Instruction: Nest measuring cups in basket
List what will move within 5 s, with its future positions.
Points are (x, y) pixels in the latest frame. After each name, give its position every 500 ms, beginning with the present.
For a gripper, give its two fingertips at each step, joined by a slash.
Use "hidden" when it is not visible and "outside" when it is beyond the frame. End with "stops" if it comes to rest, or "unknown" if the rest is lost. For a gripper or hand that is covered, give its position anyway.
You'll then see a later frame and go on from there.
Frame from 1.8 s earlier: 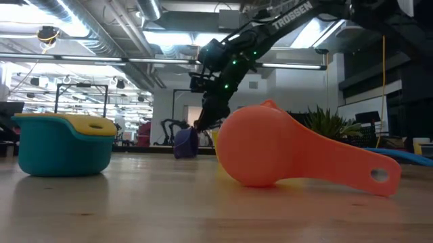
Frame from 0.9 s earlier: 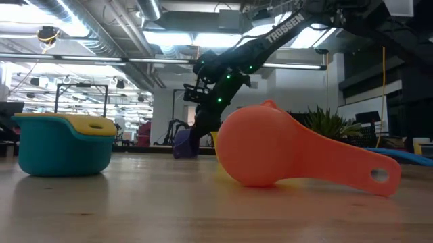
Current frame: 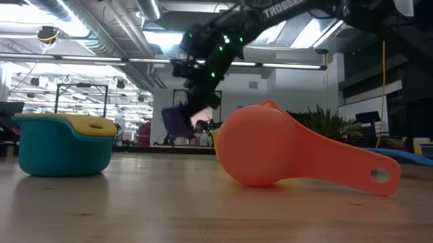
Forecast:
purple measuring cup: (177, 122) (148, 96) (106, 54) (82, 38) (91, 62) (92, 81) (88, 99) (70, 132) stops
robot's left gripper: outside (50, 31)/(50, 31) (43, 53)/(43, 53) (44, 53)/(44, 53) (44, 52)/(44, 52) (44, 52)/(44, 52) (44, 52)/(44, 52) (45, 52)/(45, 52) (45, 51)/(45, 51) stops
robot's right gripper: (181, 120)/(181, 120) (153, 100)/(152, 99) (110, 64)/(109, 63) (86, 45)/(86, 45) (91, 69)/(91, 69) (100, 79)/(100, 79) (105, 84)/(103, 81) (109, 85)/(105, 80) (180, 57)/(172, 57) (257, 31)/(246, 40) (325, 54)/(312, 68)

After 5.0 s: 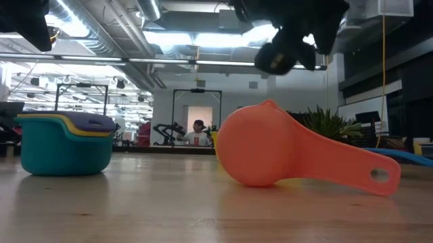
orange measuring cup: (292, 151) (292, 151) (292, 151) (292, 151) (287, 150) (281, 150) (262, 137) (224, 104) (185, 72) (155, 56) (126, 41)
robot's right gripper: (325, 54)/(312, 68) (305, 86)/(293, 99) (300, 98)/(287, 110) (288, 96)/(274, 110) (285, 106)/(272, 119) (285, 122)/(271, 135) (270, 121)/(259, 131) (256, 123)/(254, 125) (187, 55)/(187, 56) (142, 13)/(142, 14) (128, 11)/(128, 13)

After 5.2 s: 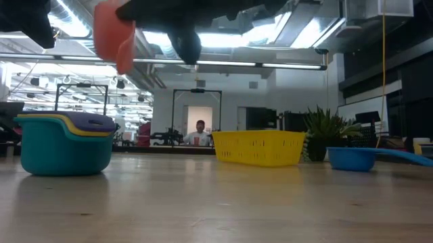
orange measuring cup: (114, 35) (104, 76) (105, 78) (107, 88) (90, 108) (76, 124) stops
robot's left gripper: (49, 46)/(49, 45) (50, 45)/(50, 44) (50, 45)/(50, 45) (50, 45)/(50, 45) (50, 45)/(50, 45) (52, 23)/(52, 22) outside outside (33, 123)/(33, 121) (60, 128)/(61, 127) (78, 129)/(78, 128)
robot's right gripper: (121, 19)/(121, 20) (108, 57)/(109, 59) (109, 60)/(109, 61) (107, 55)/(110, 65) (99, 41)/(103, 51) (131, 47)/(132, 52) (151, 85)/(153, 87) (158, 106)/(161, 108) (150, 123)/(153, 125) (141, 123)/(144, 125) (129, 110)/(132, 114)

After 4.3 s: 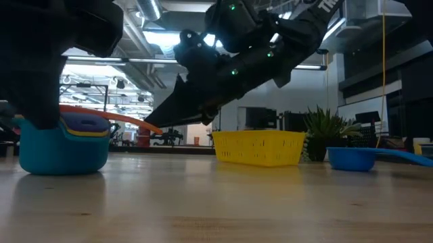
purple measuring cup: (67, 132) (67, 133) (67, 133) (70, 133) (83, 136) (96, 138) (99, 138) (99, 138) (93, 138) (84, 137) (86, 133)
orange measuring cup: (76, 124) (75, 124) (73, 124) (74, 125) (81, 132) (88, 138) (91, 140) (91, 140) (86, 137) (79, 132) (84, 127)
teal measuring cup: (64, 146) (63, 146) (62, 146) (66, 145) (87, 142) (109, 139) (114, 138) (114, 138) (107, 141) (96, 146) (93, 148)
yellow measuring cup: (65, 138) (65, 138) (64, 138) (68, 138) (85, 138) (101, 138) (106, 138) (106, 138) (100, 139) (89, 141) (89, 140)
robot's left gripper: (50, 127)/(50, 126) (70, 128)/(71, 127) (78, 128)/(79, 127) (74, 128)/(75, 127) (75, 128)/(76, 127) (76, 125)/(76, 124) (7, 125)/(7, 124) (32, 120)/(32, 120) (81, 124)/(81, 124) (102, 124)/(102, 124) (120, 122)/(120, 122)
robot's right gripper: (145, 123)/(147, 125) (135, 119)/(137, 121) (121, 95)/(124, 100) (132, 84)/(136, 84) (125, 140)/(129, 141) (105, 117)/(109, 118) (123, 78)/(126, 80) (140, 89)/(142, 90) (137, 113)/(140, 113) (139, 131)/(141, 130) (167, 131)/(167, 130)

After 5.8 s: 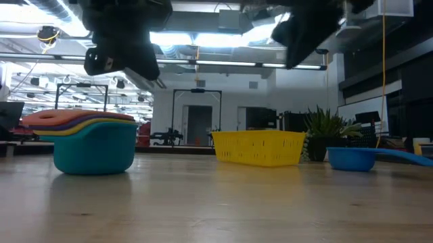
blue measuring cup: (369, 158) (369, 158) (369, 158) (369, 158) (370, 158) (372, 158) (349, 124) (319, 83) (290, 61) (270, 67) (256, 56)
robot's left gripper: (157, 78)/(158, 76) (160, 75)/(161, 74) (160, 75)/(161, 74) (161, 75)/(161, 74) (161, 75)/(161, 74) (165, 73)/(165, 71) (207, 55)/(208, 54) (227, 58)/(231, 49) (238, 42)/(242, 33) stops
robot's right gripper: (292, 66)/(287, 69) (349, 107)/(347, 109) (344, 129)/(345, 131) (346, 137)/(347, 138) (348, 154)/(349, 155) (351, 159)/(351, 159) (340, 133)/(340, 133) (288, 85)/(287, 85) (264, 65)/(264, 66) (247, 69)/(247, 69) (238, 61)/(238, 61)

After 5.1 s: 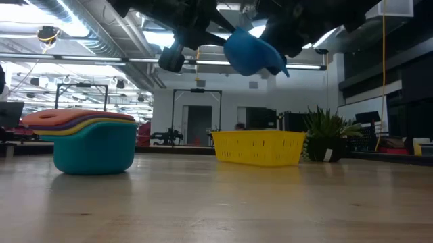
blue measuring cup: (253, 53) (269, 61) (263, 95) (255, 85) (246, 76) (240, 83) (237, 85) (231, 77) (193, 55) (147, 30) (96, 41)
robot's left gripper: (236, 44)/(240, 36) (236, 55)/(240, 47) (230, 75)/(236, 67) (231, 77)/(237, 69) (233, 72)/(235, 70) (234, 72)/(234, 71) (234, 71)/(235, 70) (233, 67)/(233, 67) (222, 25)/(223, 24) (183, 19)/(183, 18) (151, 24)/(151, 23)
robot's right gripper: (238, 62)/(237, 62) (248, 73)/(248, 73) (243, 102)/(243, 102) (229, 87)/(229, 87) (228, 84)/(227, 85) (228, 83)/(227, 85) (228, 79)/(226, 84) (257, 45)/(251, 51) (276, 51)/(270, 57) (280, 55)/(274, 61) (279, 54)/(272, 60)

